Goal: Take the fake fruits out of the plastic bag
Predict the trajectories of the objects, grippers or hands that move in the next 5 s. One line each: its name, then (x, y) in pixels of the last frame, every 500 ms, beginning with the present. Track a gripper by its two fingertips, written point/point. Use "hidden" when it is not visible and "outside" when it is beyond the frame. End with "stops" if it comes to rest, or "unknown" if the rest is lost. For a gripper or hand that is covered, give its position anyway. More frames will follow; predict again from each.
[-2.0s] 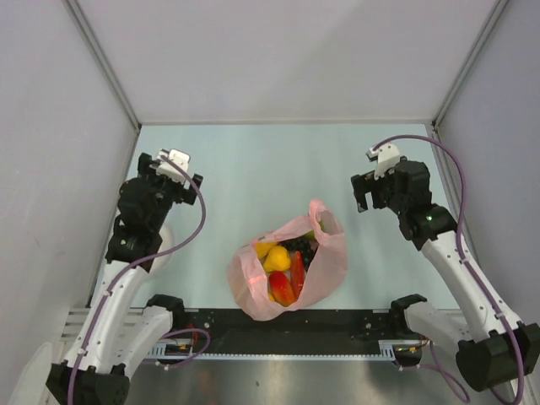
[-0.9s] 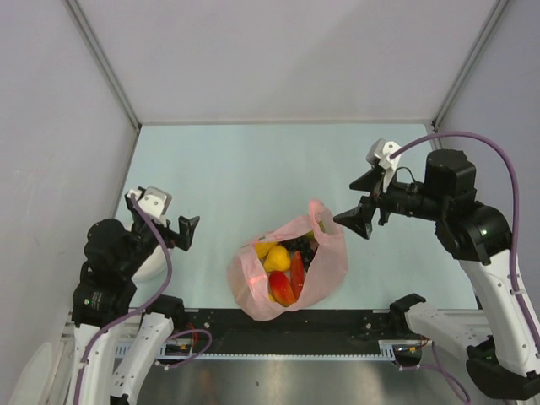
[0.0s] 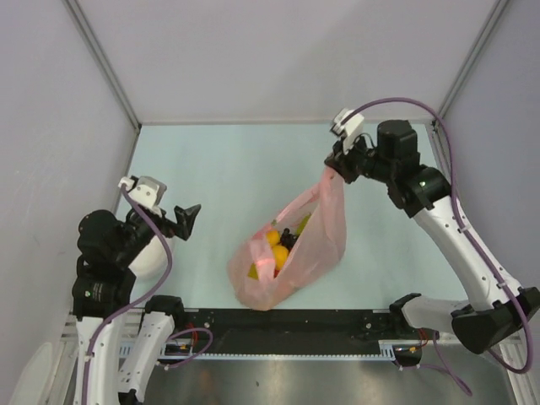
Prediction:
pink plastic bag: (290, 246) (339, 188) (347, 193) (349, 194) (343, 162) (357, 125) (337, 180) stops
white paper plate: (143, 249) (143, 249) (143, 249) (143, 249) (143, 249) (143, 249) (143, 249) (143, 249) (143, 249) (154, 246) (174, 239)
yellow mango: (268, 240) hidden hidden hidden (304, 200) hidden (298, 177) stops
yellow pear: (278, 257) (334, 194) (333, 201) hidden (327, 194) hidden (342, 190) stops
red-orange mango: (277, 277) hidden hidden hidden hidden hidden (335, 198) stops
watermelon slice: hidden (344, 197) hidden hidden hidden hidden (354, 192) stops
dark grape bunch: (289, 240) (340, 185) (352, 188) hidden hidden hidden hidden hidden hidden hidden hidden
green fruit: (305, 224) hidden (360, 177) (366, 174) hidden hidden hidden hidden hidden hidden hidden
yellow-green starfruit: (255, 272) hidden hidden hidden hidden (334, 118) hidden hidden hidden hidden hidden
robot's left gripper: (168, 186)/(199, 203) (225, 179)/(243, 200) (315, 199)/(325, 227) (358, 189)/(378, 209) (321, 99)/(321, 99) (317, 108)/(317, 108) (268, 164)/(286, 182) (136, 209)/(165, 213) (89, 256)/(120, 248) (105, 274)/(129, 264) (132, 246)/(136, 245)
robot's right gripper: (326, 160)/(326, 160) (372, 115)/(372, 115) (393, 125)/(393, 125) (403, 131)/(403, 131) (397, 109)/(397, 109) (405, 78)/(405, 78) (367, 165)/(387, 159) (379, 168)/(404, 158) (374, 172)/(398, 164) (379, 171)/(402, 164) (379, 174)/(402, 167)

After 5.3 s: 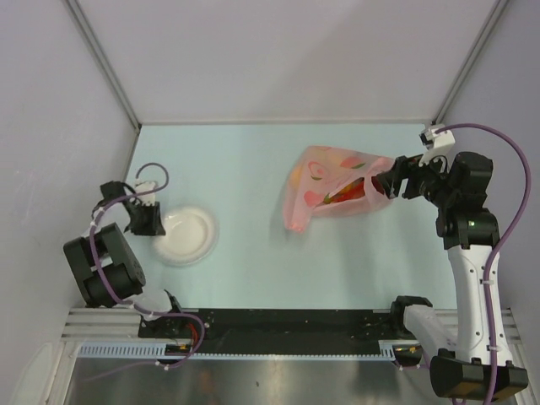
white paper plate: (184, 235) (247, 257) (289, 271) (301, 267) (300, 259) (300, 253) stops
yellow mango: (298, 177) (298, 177) (298, 177) (298, 177) (298, 177) (298, 177) (301, 179) (305, 183) stops
red-orange mango: (335, 198) (335, 198) (335, 198) (335, 198) (335, 198) (335, 198) (329, 192) (323, 188) stops
robot's left gripper: (158, 233)/(164, 233) (234, 240)/(238, 244) (283, 252)/(286, 254) (285, 236)/(288, 237) (251, 218)/(266, 224) (286, 218)/(295, 244) (309, 203)/(309, 203) (300, 188)/(300, 188) (302, 190)/(302, 190) (288, 186)/(288, 186) (289, 195)/(289, 195)
robot's right gripper: (379, 175)/(402, 168) (381, 174)/(405, 167) (388, 175)/(412, 169) (388, 176)/(411, 171) (385, 176)/(409, 168) (362, 181)/(382, 169) (380, 192)/(380, 192) (395, 209)/(414, 205) (323, 187)/(328, 182) (305, 186)/(315, 179) (295, 190)/(316, 179)

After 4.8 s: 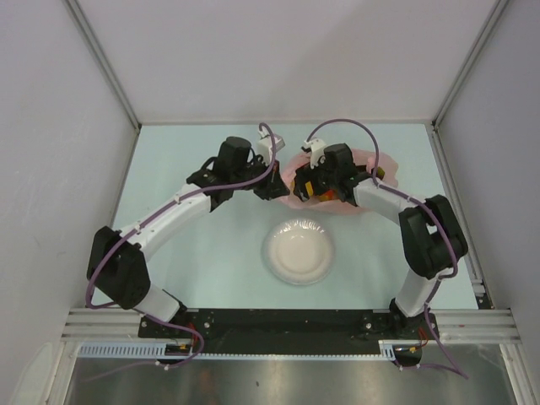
yellow mango: (304, 186) (303, 187) (313, 173) (309, 202) (303, 231) (300, 243) stops
yellow pear: hidden hidden (344, 183) (344, 181) (344, 181) (344, 181) hidden (344, 181) (343, 178) (336, 174) (334, 177)
watermelon slice: (346, 193) (347, 194) (354, 189) hidden (357, 192) (357, 192) hidden hidden hidden hidden (355, 192)
robot's left gripper: (289, 192)/(289, 192) (288, 195)/(288, 195) (292, 189)/(292, 189) (297, 177)/(297, 177) (295, 174)/(295, 174) (292, 173)/(292, 173) (292, 180)/(292, 180) (292, 187)/(292, 187) (295, 182)/(295, 182) (298, 185)/(298, 185) (300, 181)/(300, 181)
robot's right gripper: (295, 191)/(316, 180) (293, 189)/(310, 179) (309, 177)/(322, 169) (313, 234)/(317, 216) (306, 250)/(305, 231) (308, 244)/(308, 214) (316, 190)/(328, 177) (334, 189)/(348, 181) (339, 183)/(360, 170) (339, 181)/(354, 170) (318, 204)/(324, 190)

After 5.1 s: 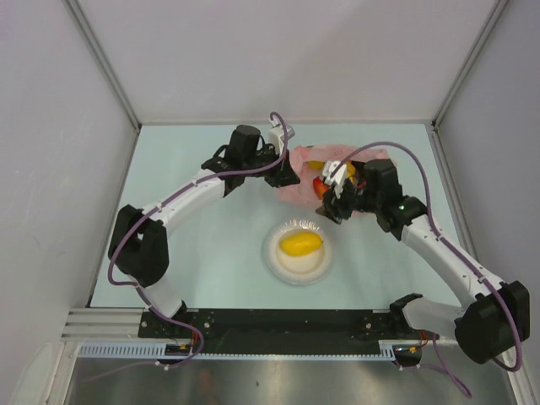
pink plastic bag: (335, 178) (336, 178) (337, 176) (337, 175) (339, 175) (337, 177) (340, 175) (344, 176) stops
yellow pear: (334, 177) (332, 179) (332, 179) (331, 178) (334, 172) (322, 189) (311, 255) (315, 263) (312, 253) stops
robot's right gripper: (317, 210)/(322, 196) (326, 184)/(338, 173) (330, 180)/(345, 170) (326, 179)/(341, 168) (331, 172)/(345, 164) (319, 194)/(329, 177) (313, 265)/(314, 244) (317, 271)/(318, 251) (312, 254)/(318, 236) (315, 211)/(329, 189) (333, 181)/(344, 173)

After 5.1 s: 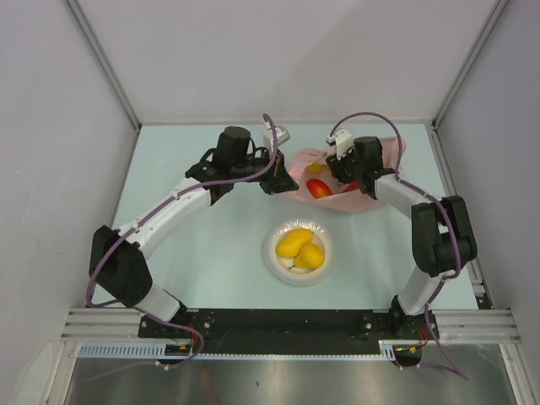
pink plastic bag: (346, 175) (333, 166) (333, 164) (333, 164) (333, 164) (334, 162) (334, 160) (335, 159) (332, 161) (332, 163) (330, 172)
red-orange mango: (319, 189) (318, 189) (318, 188) (317, 186) (320, 166) (297, 209) (273, 253) (281, 264) (289, 264) stops
robot's left gripper: (298, 187)/(298, 187) (305, 186)/(305, 186) (303, 182)/(303, 182) (302, 179)/(302, 179) (302, 180)/(302, 180) (302, 171)/(302, 171) (292, 171)/(292, 171) (288, 170)/(288, 170) (288, 175)/(288, 175) (287, 184)/(287, 184) (281, 192)/(281, 192)
robot's right gripper: (333, 174)/(344, 166) (306, 158)/(323, 149) (314, 167)/(330, 158) (314, 197)/(324, 186) (319, 172)/(326, 161) (298, 236)/(302, 221) (270, 265)/(277, 254) (279, 274)/(288, 261) (278, 267)/(288, 248) (328, 166)/(330, 165) (345, 216)/(346, 216)

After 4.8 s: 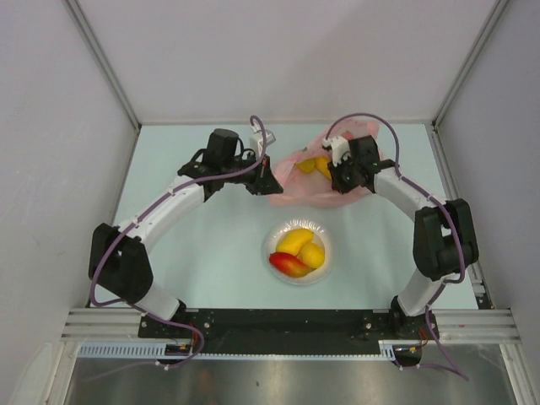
watermelon slice: hidden (333, 195) (332, 195) (328, 188) (329, 160) (303, 221) (288, 226) (282, 232) (286, 234) stops
dark grape bunch: hidden hidden hidden hidden (352, 180) hidden (344, 166) (344, 166) (344, 166) hidden hidden
robot's left gripper: (282, 190)/(282, 190) (283, 184)/(283, 184) (284, 184)/(284, 184) (287, 183)/(287, 183) (288, 179)/(288, 179) (290, 161)/(290, 161) (286, 157)/(286, 157) (286, 158)/(286, 158) (286, 158)/(286, 158) (288, 159)/(288, 159) (280, 171)/(280, 171)
robot's right gripper: (333, 187)/(334, 187) (338, 185)/(340, 184) (330, 192)/(333, 177) (332, 189)/(332, 188) (329, 160)/(329, 159) (303, 219)/(303, 218) (285, 222)/(285, 222) (280, 232)/(279, 231) (292, 232)/(279, 216) (309, 166)/(309, 157) (314, 177)/(317, 172)

